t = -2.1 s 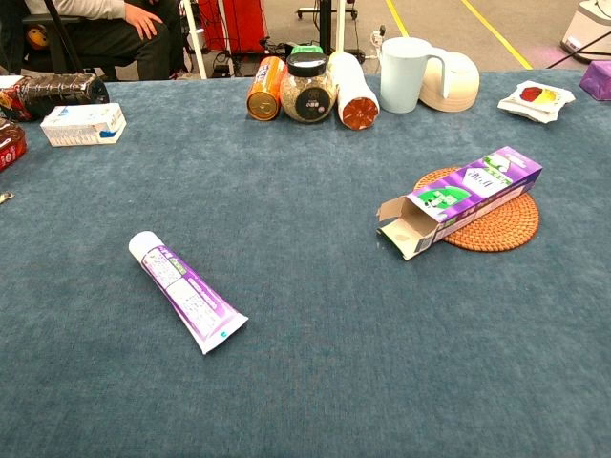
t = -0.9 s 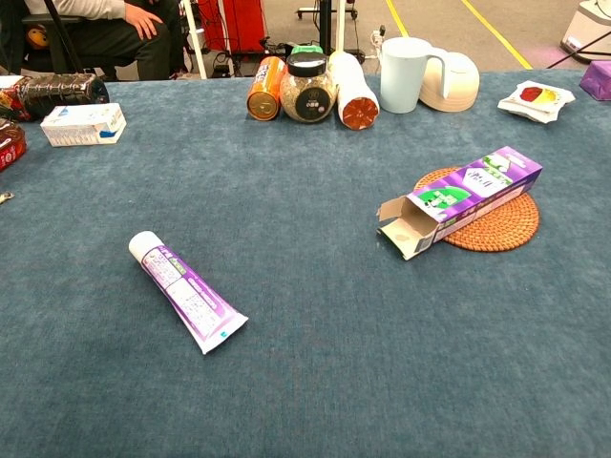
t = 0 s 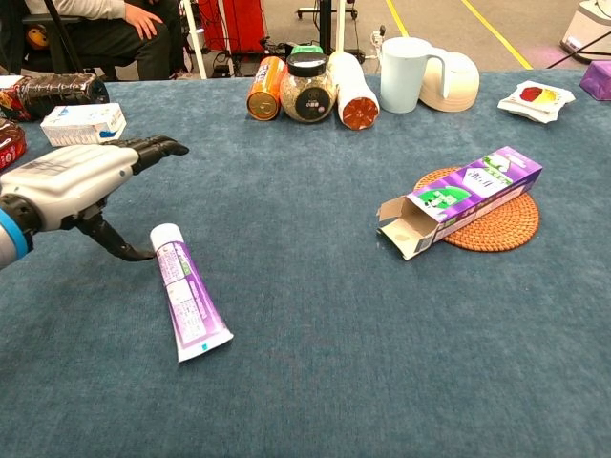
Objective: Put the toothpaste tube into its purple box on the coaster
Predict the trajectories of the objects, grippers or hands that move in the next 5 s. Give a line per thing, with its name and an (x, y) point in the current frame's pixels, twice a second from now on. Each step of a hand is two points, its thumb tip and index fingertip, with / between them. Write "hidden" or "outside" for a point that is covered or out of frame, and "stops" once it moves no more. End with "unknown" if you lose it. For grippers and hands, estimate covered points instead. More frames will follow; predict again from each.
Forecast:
purple and white toothpaste tube: (187, 292) (184, 290) (185, 289) (187, 288) (187, 288) (187, 288) (189, 273) (197, 262) stops
left robot hand: (154, 255)/(188, 151) (190, 242)/(227, 142) (224, 233)/(262, 131) (229, 245)/(269, 135) (203, 277)/(252, 160) (210, 306)/(262, 189) (188, 292)/(232, 180) (181, 278)/(224, 173) (167, 294)/(229, 192) (180, 278)/(227, 214) (185, 277)/(213, 236)

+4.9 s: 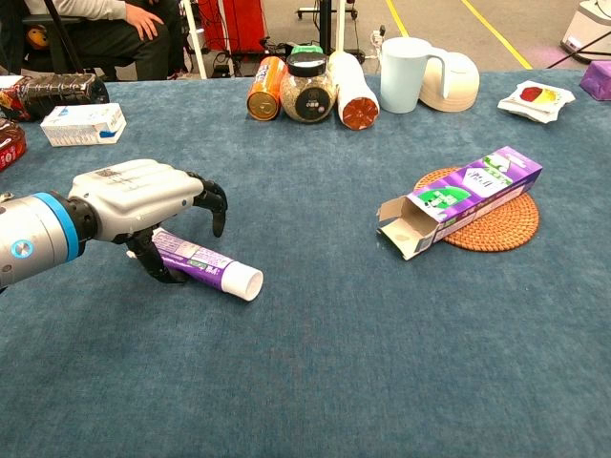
purple and white toothpaste tube: (197, 262) (194, 258) (174, 234) (76, 121) (6, 46) (1, 47) (0, 59) (0, 62) (0, 72) (44, 86) (94, 108)
purple toothpaste box: (465, 198) (465, 198) (465, 198) (465, 198) (465, 198) (465, 198) (459, 193) (470, 184) (469, 171) (415, 157) (382, 149)
left robot hand: (185, 279)/(218, 235) (185, 270)/(195, 239) (170, 247)/(172, 219) (120, 187)/(116, 157) outside outside outside outside outside (40, 105)/(34, 70) (92, 124)/(91, 92)
right robot hand: outside outside outside outside (588, 206)/(516, 134) (531, 231)/(447, 158) (498, 229)/(428, 171) (473, 203)/(442, 164) (457, 187)/(440, 150) (403, 177)/(390, 136) (374, 171)/(356, 126)

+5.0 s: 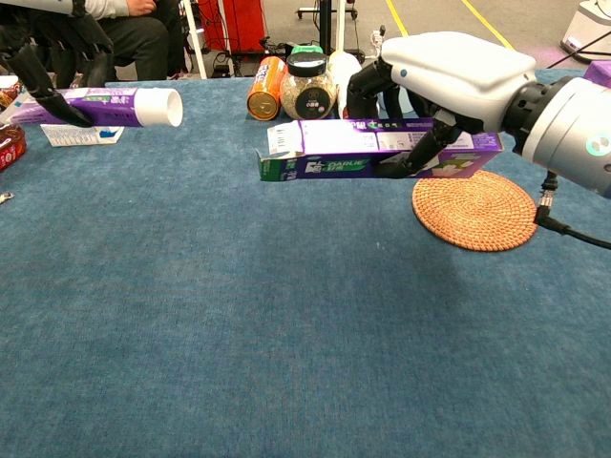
purple and white toothpaste tube: (94, 108) (135, 130) (161, 144) (169, 146) (191, 147) (203, 146) (233, 123) (263, 103) (298, 55) hidden hidden
purple toothpaste box: (382, 149) (361, 144) (348, 138) (339, 135) (337, 135) (330, 134) (340, 124) (361, 111) (387, 78) (458, 5) (501, 0)
left robot hand: (92, 124)/(91, 92) (131, 147)/(132, 115) (158, 161)/(159, 129) (170, 162)/(171, 132) (197, 163)/(194, 131) (213, 161)/(210, 128) (236, 128)/(241, 81) (243, 84)/(264, 6) outside outside outside
right robot hand: (374, 171)/(356, 126) (354, 166)/(335, 120) (340, 161)/(321, 115) (331, 158)/(311, 113) (327, 160)/(312, 114) (324, 158)/(308, 112) (331, 150)/(320, 99) (347, 134)/(344, 81) (373, 97)/(382, 42) outside outside

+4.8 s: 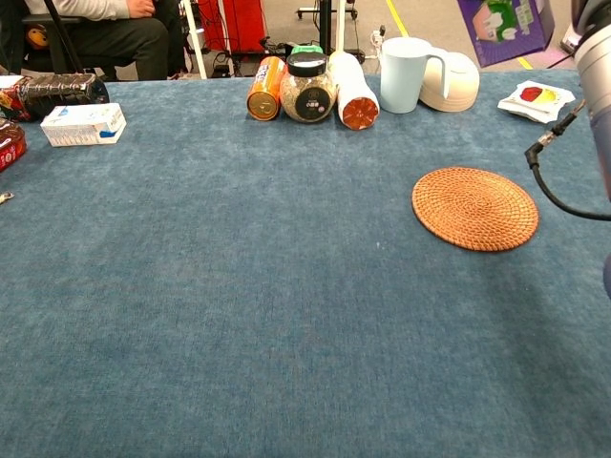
purple toothpaste box: (489, 0) (520, 0) (535, 0) (544, 0) (535, 0) (489, 55) (456, 115) (459, 152) (460, 167) (462, 176) (462, 176)
right robot hand: outside outside outside outside outside outside (439, 135)/(418, 95) (446, 169)/(421, 137) (451, 186)/(412, 128) (507, 156)/(473, 69) (576, 103)/(560, 1)

